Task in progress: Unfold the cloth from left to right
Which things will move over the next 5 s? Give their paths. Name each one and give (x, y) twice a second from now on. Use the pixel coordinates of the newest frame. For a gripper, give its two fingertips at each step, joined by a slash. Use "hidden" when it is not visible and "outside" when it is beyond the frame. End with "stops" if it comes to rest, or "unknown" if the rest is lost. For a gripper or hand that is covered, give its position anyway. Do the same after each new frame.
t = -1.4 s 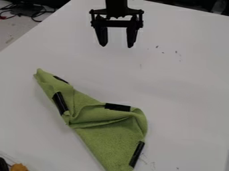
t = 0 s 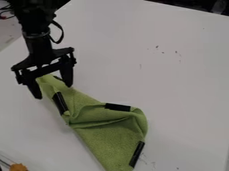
green cloth with black tape: (100, 123) (100, 123) (100, 123) (100, 123) (100, 123) (99, 120) (97, 112) (102, 106) (107, 98) (109, 94) (109, 93)
black robot gripper: (39, 99)/(69, 87) (43, 104)/(69, 93) (47, 106)/(66, 99) (51, 108)/(62, 105) (54, 109)/(60, 108) (59, 98)/(64, 96) (79, 72)/(84, 71) (101, 62)/(106, 60) (116, 52)/(121, 50) (118, 58)/(123, 56) (114, 58)/(128, 51)

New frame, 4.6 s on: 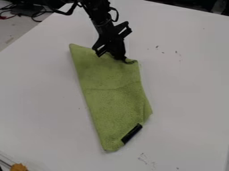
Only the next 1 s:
black robot gripper: (118, 59)/(123, 57) (113, 58)/(129, 49) (107, 50)/(129, 40)

